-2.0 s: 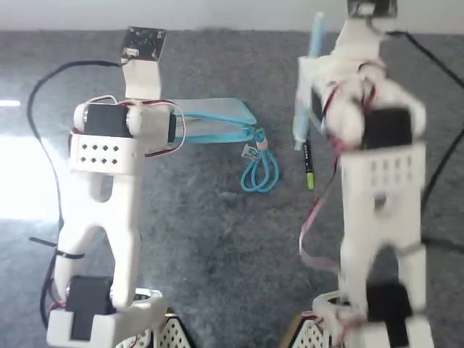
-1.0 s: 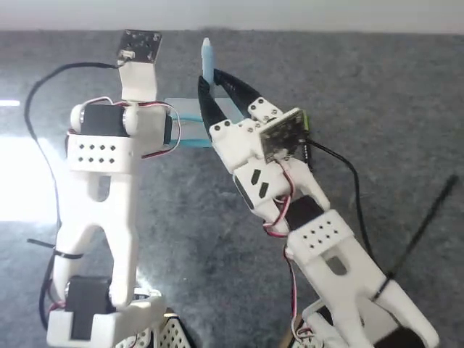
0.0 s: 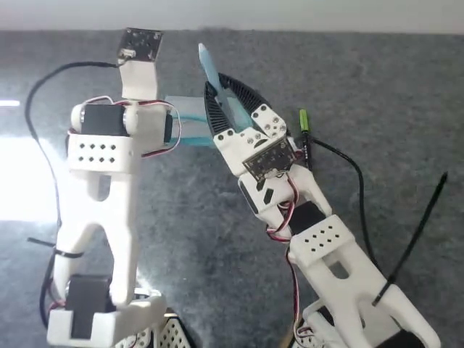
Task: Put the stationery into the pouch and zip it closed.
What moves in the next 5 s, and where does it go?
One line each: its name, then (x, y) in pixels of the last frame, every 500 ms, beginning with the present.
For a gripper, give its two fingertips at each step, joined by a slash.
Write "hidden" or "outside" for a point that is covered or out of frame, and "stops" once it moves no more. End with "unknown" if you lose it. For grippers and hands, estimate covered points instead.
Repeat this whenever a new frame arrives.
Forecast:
translucent pouch with blue zipper: (189, 123) (188, 122) (188, 122) (187, 122) (186, 121) (185, 121) (183, 122) (182, 122) (179, 121) (176, 121) (173, 120)
light blue pen: (223, 96) (228, 90) (232, 83) (232, 76) (214, 71) (215, 80) (217, 90) (213, 96) (202, 95) (191, 95) (181, 95)
left gripper: (147, 130)/(149, 125) (146, 128)/(147, 123) (145, 126)/(146, 121) (143, 125)/(145, 119) (143, 125)/(144, 119) (142, 124)/(143, 119) (141, 124)/(142, 118) (139, 124)/(140, 118) (137, 124)/(138, 118) (134, 123)/(136, 118) (131, 123)/(133, 117)
right gripper: (207, 83)/(219, 74) (213, 76)/(226, 68) (219, 70)/(233, 62) (219, 63)/(234, 55) (201, 57)/(214, 49) (202, 67)/(215, 60) (204, 78)/(216, 70) (200, 85)/(212, 76) (188, 86)/(200, 76) (176, 87)/(188, 77) (167, 88)/(179, 78)

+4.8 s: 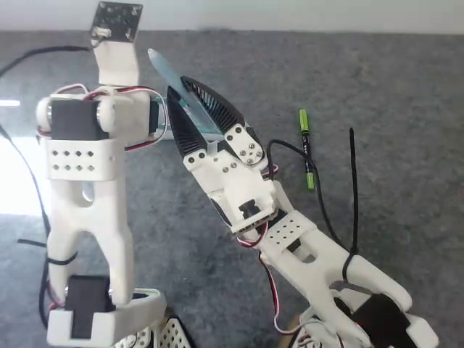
translucent pouch with blue zipper: (175, 120) (171, 120) (169, 120) (169, 120) (163, 121) stops
light blue pen: (184, 94) (175, 96) (180, 91) (230, 97) hidden hidden hidden hidden hidden hidden hidden
left gripper: (133, 123)/(134, 117) (129, 122)/(131, 117) (128, 122)/(128, 116) (127, 122)/(128, 116) (119, 124)/(120, 118) stops
right gripper: (169, 87)/(181, 77) (163, 89)/(175, 80) (169, 85)/(180, 76) (217, 88)/(229, 81) (313, 125)/(325, 119) (341, 151)/(349, 148) (336, 152)/(355, 143) (334, 149)/(352, 138) (335, 141)/(348, 134) (336, 133)/(344, 130) (275, 61)/(290, 58)

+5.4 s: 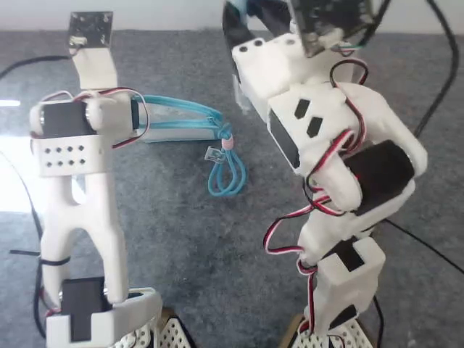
translucent pouch with blue zipper: (162, 122) (167, 123) (169, 124) (171, 125) (171, 125) (171, 125) (172, 124) (173, 123) (174, 126) (173, 123) (173, 123)
light blue pen: (241, 49) (270, 91) (233, 73) (203, 64) (205, 81) (207, 69) (204, 90) (199, 110) hidden hidden hidden
left gripper: (120, 125)/(121, 120) (125, 126)/(126, 120) (128, 129)/(129, 123) (130, 130)/(131, 125) stops
right gripper: (227, 2)/(246, 0) (257, 42)/(278, 33) (219, 28)/(237, 20) (189, 24)/(206, 17) (195, 49)/(210, 41) (199, 35)/(216, 28) (194, 63)/(209, 56) (186, 99)/(203, 86) (196, 133)/(231, 99) (276, 113)/(294, 96) (289, 122)/(313, 112)

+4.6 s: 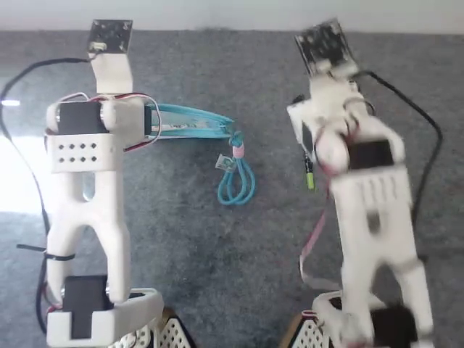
green and black marker: (307, 149) (307, 149) hidden (302, 148) (317, 112) (273, 116) (232, 83) (194, 87) (191, 101) (189, 116) (200, 122)
right gripper: (292, 109)/(306, 96) (289, 125)/(315, 116) (291, 132)/(313, 126) (294, 130)/(302, 128) (312, 86)/(322, 84) (257, 81)/(277, 73) (214, 46)/(231, 37) (172, 62)/(188, 52) (168, 84)/(183, 73) (167, 106)/(179, 95) (188, 107)/(208, 85)

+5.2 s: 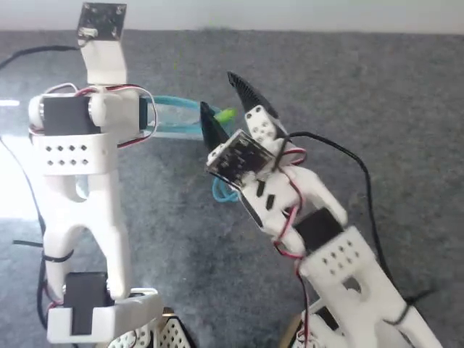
translucent pouch with blue zipper: (168, 120) (170, 125) (169, 130) (166, 134) (161, 132) (158, 128) (157, 126) (156, 124) (154, 122) (151, 121) (145, 136)
green and black marker: (209, 122) (193, 126) (183, 129) hidden (154, 134) (153, 133) (152, 132) (151, 131) (150, 128) (148, 123) hidden
left gripper: (125, 123)/(126, 117) (126, 126)/(127, 120) (125, 129)/(126, 123) (121, 133)/(122, 127) (114, 130)/(115, 124) (109, 127)/(111, 121) (108, 126)/(109, 120) (106, 126)/(107, 120) (104, 124)/(105, 118) (102, 122)/(102, 116) (97, 142)/(98, 136)
right gripper: (202, 102)/(228, 72) (231, 131)/(257, 105) (249, 150)/(273, 129) (251, 154)/(271, 137) (245, 149)/(266, 126) (235, 143)/(259, 116) (227, 140)/(250, 112) (219, 137)/(241, 109) (218, 141)/(239, 116) (221, 150)/(241, 128) (211, 152)/(231, 125)

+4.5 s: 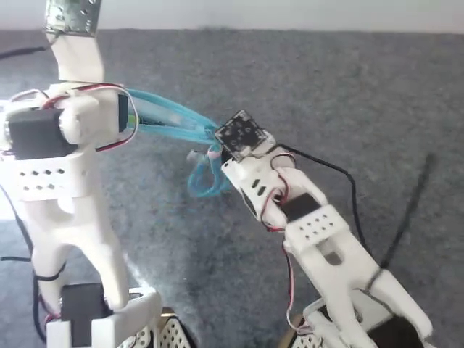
translucent pouch with blue zipper: (151, 121) (145, 136) (140, 151) (134, 165) (137, 163) (141, 162) (141, 164) (143, 166) (152, 164) (167, 141) (176, 130)
left gripper: (102, 122)/(102, 116) (97, 142)/(98, 136) (93, 162)/(94, 156) (88, 182)/(89, 176) (86, 189)/(87, 183) (84, 195)/(84, 189) (80, 203)/(82, 197) (80, 205)/(82, 199) (76, 190)/(83, 182) (71, 171)/(105, 155) (123, 191)/(173, 189)
right gripper: (221, 150)/(241, 128) (211, 152)/(231, 125) (201, 154)/(221, 123) (191, 157)/(210, 120) (191, 156)/(206, 124) (191, 156)/(202, 129) (190, 151)/(196, 129) (174, 157)/(173, 140) (184, 155)/(185, 148) (196, 142)/(200, 135) (197, 126)/(202, 120)

